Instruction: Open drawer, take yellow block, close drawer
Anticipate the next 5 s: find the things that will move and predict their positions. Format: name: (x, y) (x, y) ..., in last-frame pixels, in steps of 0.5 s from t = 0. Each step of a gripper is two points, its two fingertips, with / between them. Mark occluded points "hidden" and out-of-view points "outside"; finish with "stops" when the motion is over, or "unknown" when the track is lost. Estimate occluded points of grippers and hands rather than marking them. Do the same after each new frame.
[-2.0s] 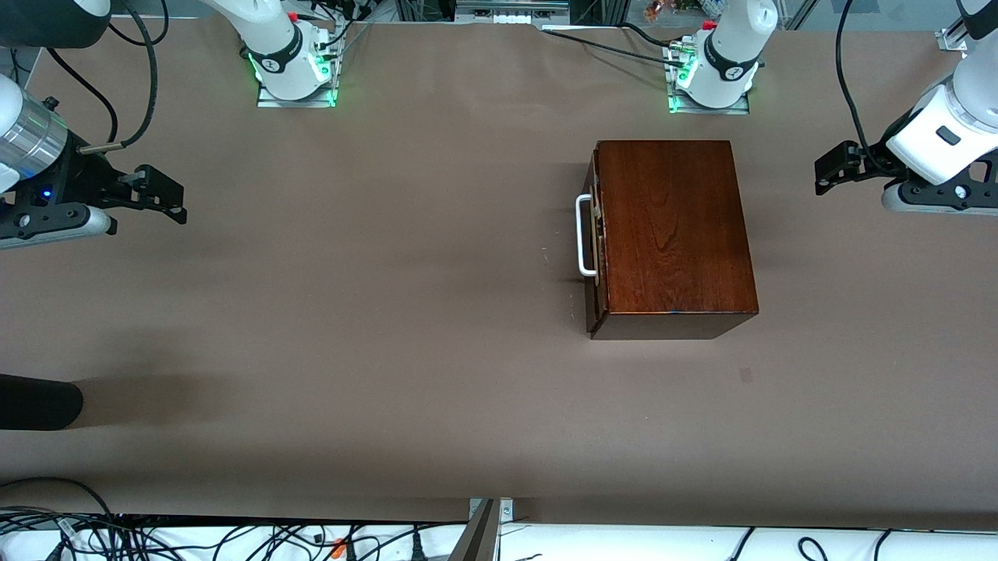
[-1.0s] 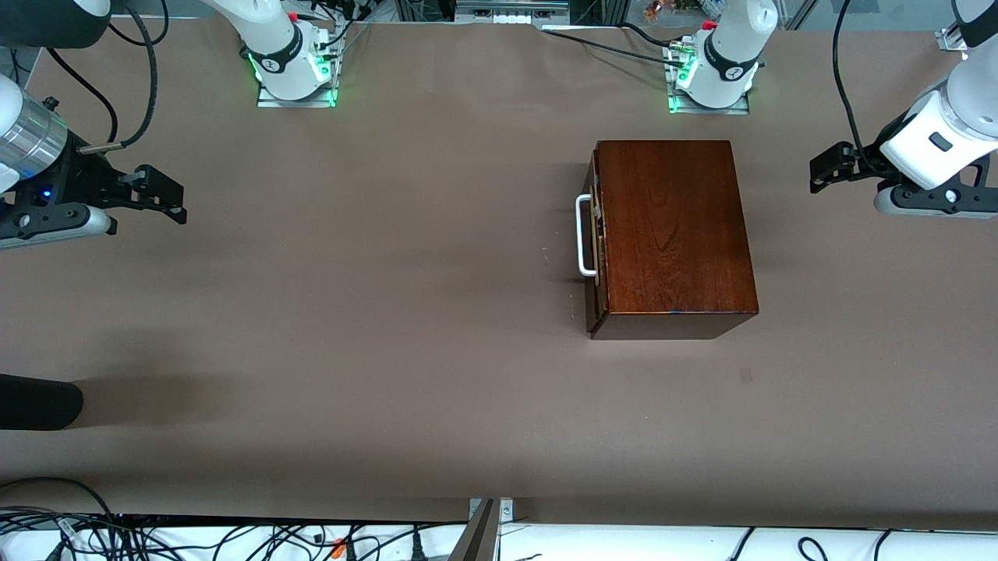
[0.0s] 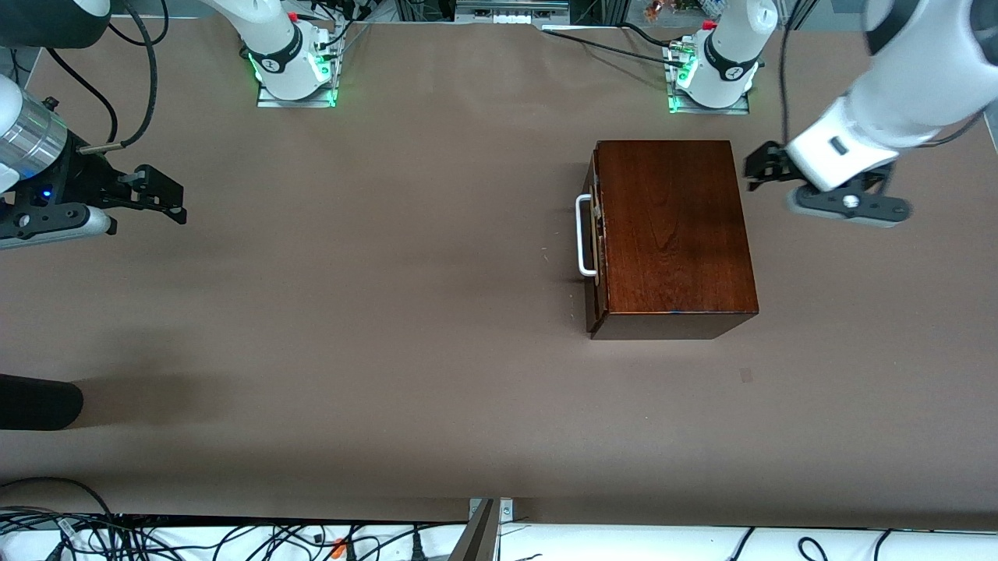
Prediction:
robot's left gripper: (753, 185)/(814, 195) (624, 200)/(681, 207) (542, 222)/(592, 228) (517, 216)/(562, 215) (536, 230)/(580, 228) (545, 239)/(588, 236) (548, 240)/(589, 236) (548, 238)/(588, 233) (548, 235)/(588, 230) (540, 235)/(581, 229) (522, 234)/(563, 228)

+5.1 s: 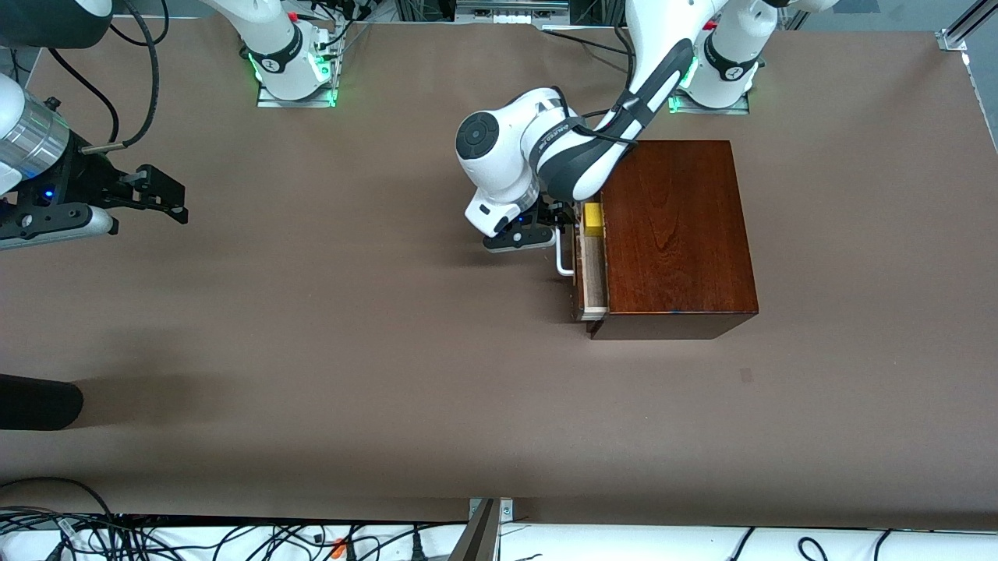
wooden drawer with white handle: (643, 237) (634, 237) (626, 237) (617, 237) stops
yellow block: (597, 220) (588, 220) (581, 220) (572, 220) stops
robot's left gripper: (519, 233)/(560, 228) (508, 231)/(550, 226) (502, 230)/(544, 226) (491, 227)/(533, 223) (487, 226)/(532, 221) (550, 229)/(606, 226) (650, 248)/(712, 251) (797, 224)/(862, 234) (843, 208)/(907, 214) (839, 194)/(904, 202) (837, 192)/(902, 199)
robot's right gripper: (119, 228)/(183, 218) (118, 228)/(182, 218) (118, 228)/(182, 219) (118, 228)/(182, 219) (118, 228)/(182, 219) (118, 228)/(181, 219) (127, 233)/(189, 223) (175, 251)/(232, 232) (330, 219)/(372, 180) (493, 194)/(513, 150) (555, 221)/(556, 181)

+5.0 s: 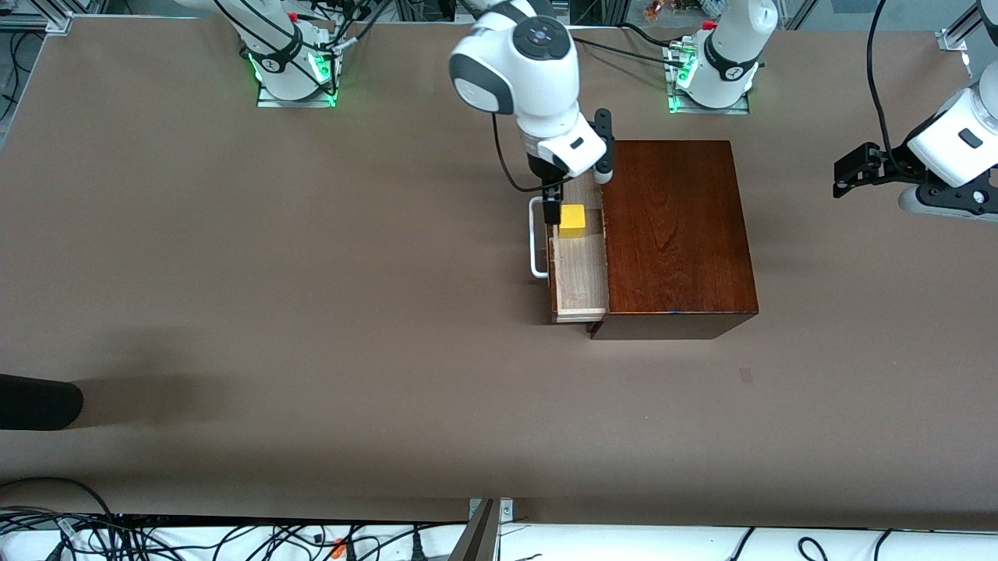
yellow block: (571, 220) (571, 220) (571, 220) (571, 219) (568, 212) (559, 200) (496, 215) (395, 249) (294, 283) (265, 291) (279, 290)
robot's left gripper: (837, 192)/(902, 199) (837, 183)/(901, 190) (837, 182)/(901, 190) (836, 180)/(900, 188) (836, 179)/(900, 187) (835, 178)/(899, 186) (814, 166)/(878, 178) (697, 130)/(751, 161) (593, 131)/(620, 179) (533, 161)/(533, 209) (532, 186)/(521, 228)
robot's right gripper: (555, 221)/(556, 181) (568, 224)/(565, 186) (571, 229)/(568, 191) (570, 232)/(568, 200) (571, 229)/(571, 207) (574, 202)/(581, 179) (464, 243)/(482, 217) (294, 305)/(322, 282) (225, 302)/(254, 290) (251, 293)/(278, 287) (266, 290)/(290, 287)

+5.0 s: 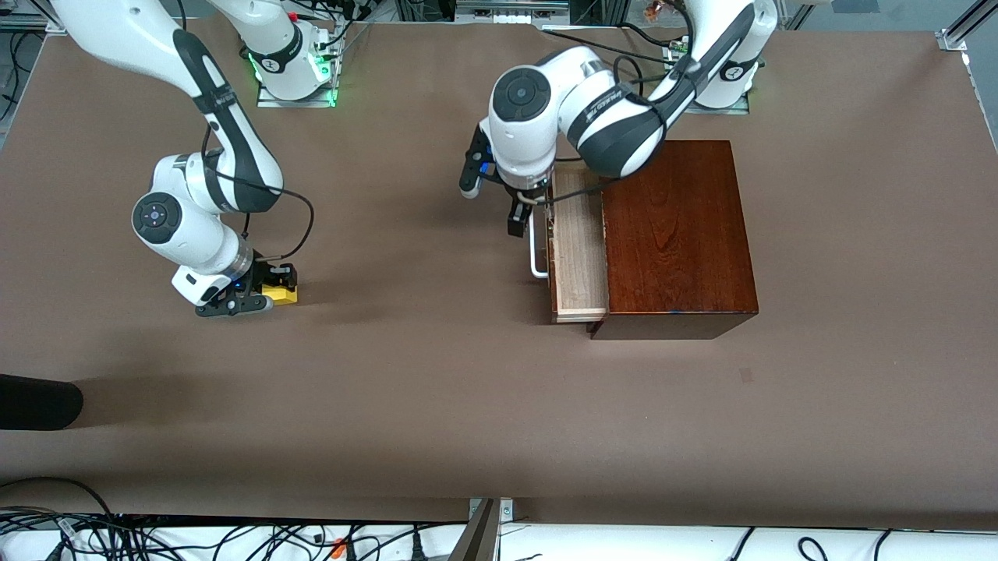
wooden drawer with white handle: (616, 237) (616, 237) (621, 237) (638, 237) (648, 237) (652, 237) (659, 237) stops
robot's left gripper: (532, 186)/(521, 228) (541, 210)/(533, 251) (545, 212)/(539, 253) (564, 211)/(561, 254) (577, 211)/(574, 254) (582, 212)/(581, 255) (586, 214)/(586, 257) (592, 217)/(593, 260) (573, 217)/(582, 263) (644, 224)/(686, 264) (753, 227)/(814, 254)
robot's right gripper: (266, 290)/(290, 287) (264, 292)/(287, 290) (237, 297)/(277, 294) (174, 253)/(228, 248) (140, 229)/(201, 224) (128, 226)/(190, 221) (126, 228)/(188, 223) stops

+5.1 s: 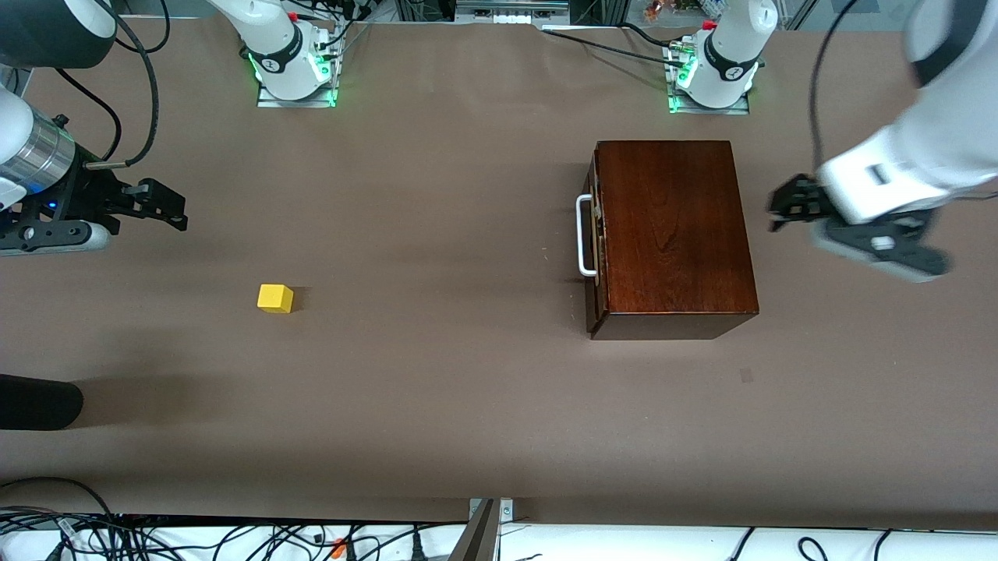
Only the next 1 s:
robot's left gripper: (777, 226)/(841, 249) (840, 211)/(907, 215) (841, 209)/(909, 212)

